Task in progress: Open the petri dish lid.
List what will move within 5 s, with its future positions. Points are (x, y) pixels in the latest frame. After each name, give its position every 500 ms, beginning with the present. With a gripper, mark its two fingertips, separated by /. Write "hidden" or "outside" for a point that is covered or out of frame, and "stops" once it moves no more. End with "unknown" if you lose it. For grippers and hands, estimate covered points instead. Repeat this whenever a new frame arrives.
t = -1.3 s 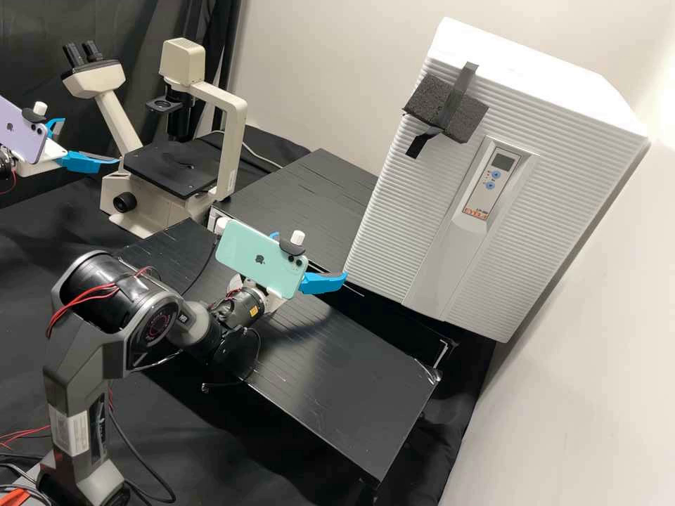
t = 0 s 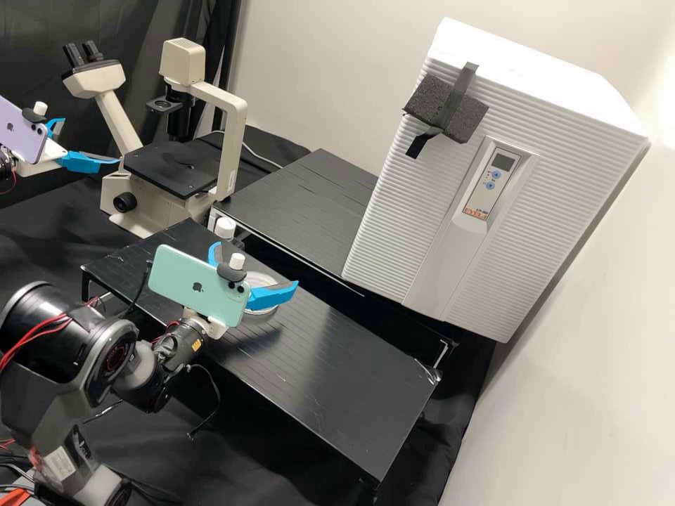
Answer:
clear petri dish lid: (256, 292) (256, 292) (256, 292) (256, 292) (256, 292) (256, 292) (256, 292) (257, 292) (257, 291) (257, 291) (281, 285)
robot's right gripper: (293, 289)/(215, 249) (284, 294)/(207, 257) (289, 297)/(213, 258) (291, 296)/(215, 255) (302, 307)/(228, 263) (294, 299)/(219, 257) (294, 309)/(221, 268) (291, 303)/(231, 270) (288, 301)/(228, 269) (289, 302)/(230, 269) (300, 294)/(239, 256)

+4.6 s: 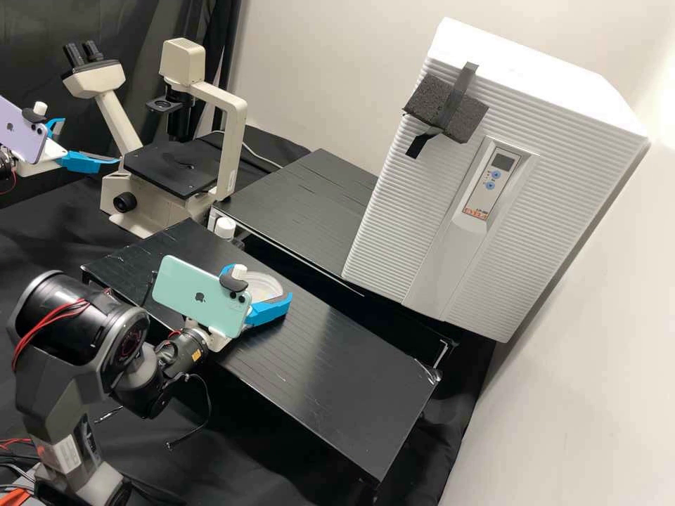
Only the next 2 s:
clear petri dish lid: (257, 291) (287, 284) (336, 329) (327, 346) (325, 351)
robot's right gripper: (289, 301)/(229, 269) (310, 300)/(250, 259) (360, 350)/(311, 294) (353, 371)/(306, 316) (352, 379)/(293, 312)

